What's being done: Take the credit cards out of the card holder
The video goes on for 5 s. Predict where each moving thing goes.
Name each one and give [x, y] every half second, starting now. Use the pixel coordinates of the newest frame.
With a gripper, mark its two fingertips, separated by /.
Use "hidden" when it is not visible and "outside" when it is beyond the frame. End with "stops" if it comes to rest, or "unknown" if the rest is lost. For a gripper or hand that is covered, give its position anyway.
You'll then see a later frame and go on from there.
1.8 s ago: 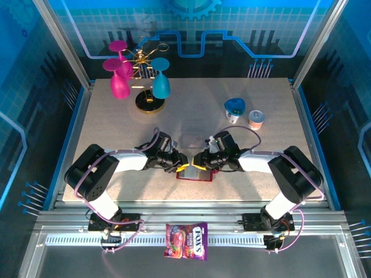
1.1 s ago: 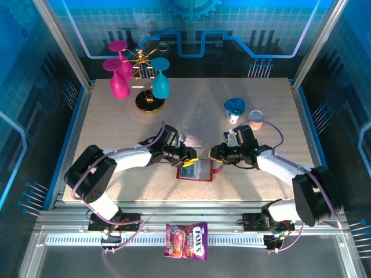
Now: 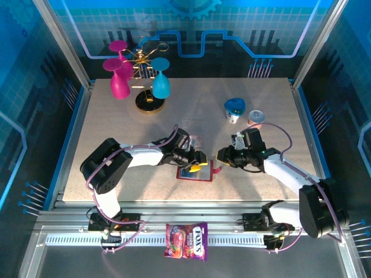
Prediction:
robot's left gripper: [200, 168]/[207, 164] [192, 161]/[198, 156] [188, 161]/[194, 156] [186, 161]/[192, 156] [183, 162]/[189, 157] [181, 164]/[187, 160] [181, 165]/[184, 162] [179, 169]/[182, 167] stops
robot's right gripper: [217, 157]/[220, 160] [217, 168]/[221, 170] [218, 167]/[223, 169] [217, 171]/[218, 171] [215, 165]/[216, 166] [216, 165]/[219, 166] [201, 160]/[205, 161] [188, 165]/[192, 166] stops

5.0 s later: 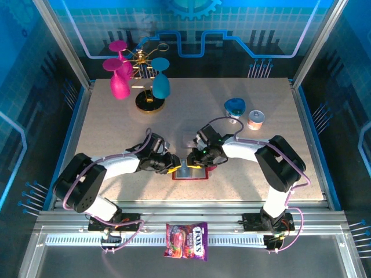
bright blue credit card: [183, 169] [183, 169] [183, 169] [184, 169] [185, 169] [186, 169] [186, 169] [186, 169] [187, 169] [187, 169] [194, 169]
robot's right gripper: [188, 165]/[192, 166] [186, 165]/[190, 167] [185, 166]/[189, 168] [187, 166]/[192, 168] [188, 166]/[193, 167] [191, 164]/[196, 165] [191, 164]/[195, 165] [190, 166]/[194, 167] [191, 167]/[193, 168] [192, 167]/[193, 167] [199, 166]/[200, 166]

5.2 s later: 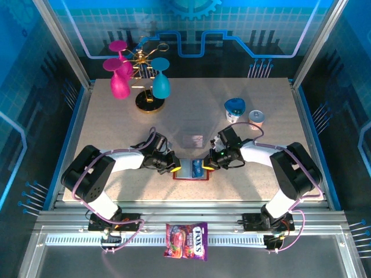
bright blue credit card: [198, 169] [197, 169] [197, 169] [197, 168] [198, 164] [199, 155] [202, 148] [196, 132] stops
robot's left gripper: [180, 168]/[180, 167] [180, 168]/[180, 167] [180, 168]/[180, 167] [179, 169]/[180, 168] [179, 168]/[180, 167] [176, 160]/[178, 159] [170, 160]/[173, 159] [167, 160]/[169, 158] stops
robot's right gripper: [203, 166]/[204, 167] [200, 166]/[201, 167] [200, 167]/[200, 167] [200, 166]/[200, 166] [200, 164]/[200, 164] [203, 150]/[203, 150] [205, 148]/[206, 148] [198, 130]/[198, 130] [193, 127]/[193, 126] [195, 134]/[195, 133] [196, 130]/[196, 128]

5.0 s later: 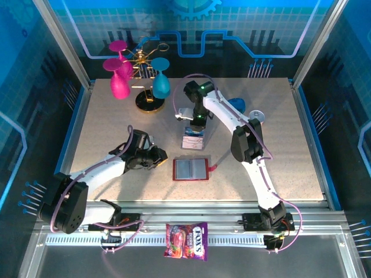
robot's left gripper: [165, 160]/[167, 158] [165, 160]/[168, 158] [165, 160]/[168, 158] [166, 159]/[168, 157] [170, 162]/[172, 160] [175, 164]/[177, 163] [174, 170]/[175, 169] [174, 170]/[175, 170] [174, 171]/[175, 170] [173, 171]/[175, 170] [174, 168]/[177, 166]
robot's right gripper: [196, 131]/[196, 128] [195, 127]/[195, 124] [194, 129]/[195, 126] [194, 129]/[195, 123] [190, 128]/[193, 125] [192, 150]/[194, 150] [185, 163]/[188, 164] [183, 170]/[187, 170] [186, 170]/[190, 171] stops

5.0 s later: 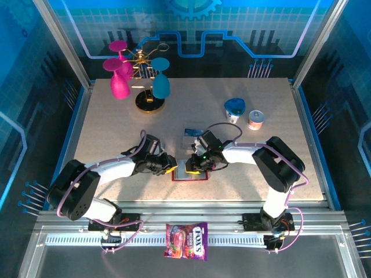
robot's left gripper: [174, 168]/[177, 166] [176, 170]/[179, 168] [177, 169]/[180, 167] [180, 167]/[183, 165] [182, 165]/[185, 163] [189, 162]/[194, 158] [193, 164]/[199, 160] [196, 165]/[202, 161] [196, 165]/[203, 159] [193, 161]/[201, 156] [182, 165]/[188, 161]
robot's right gripper: [187, 171]/[190, 172] [187, 171]/[190, 172] [188, 171]/[191, 172] [187, 170]/[190, 171] [190, 166]/[193, 167] [203, 161]/[206, 162] [208, 163]/[212, 164] [210, 163]/[214, 165] [211, 162]/[215, 164] [207, 164]/[211, 165] [192, 165]/[196, 166]

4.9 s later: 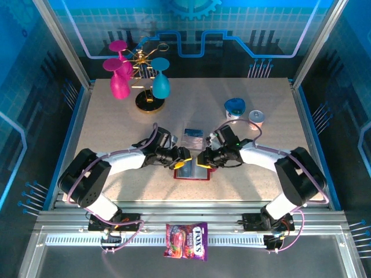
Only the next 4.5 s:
robot's left gripper: [184, 163]/[191, 158] [181, 167]/[183, 165] [178, 170]/[180, 169] [178, 171]/[180, 169] [178, 171]/[180, 169] [180, 166]/[182, 165] [180, 167]/[182, 166] stops
robot's right gripper: [197, 164]/[201, 165] [188, 166]/[191, 167] [187, 167]/[190, 168] [187, 168]/[191, 169] [189, 169]/[194, 169] [189, 166]/[193, 167] [190, 167]/[194, 168] stops

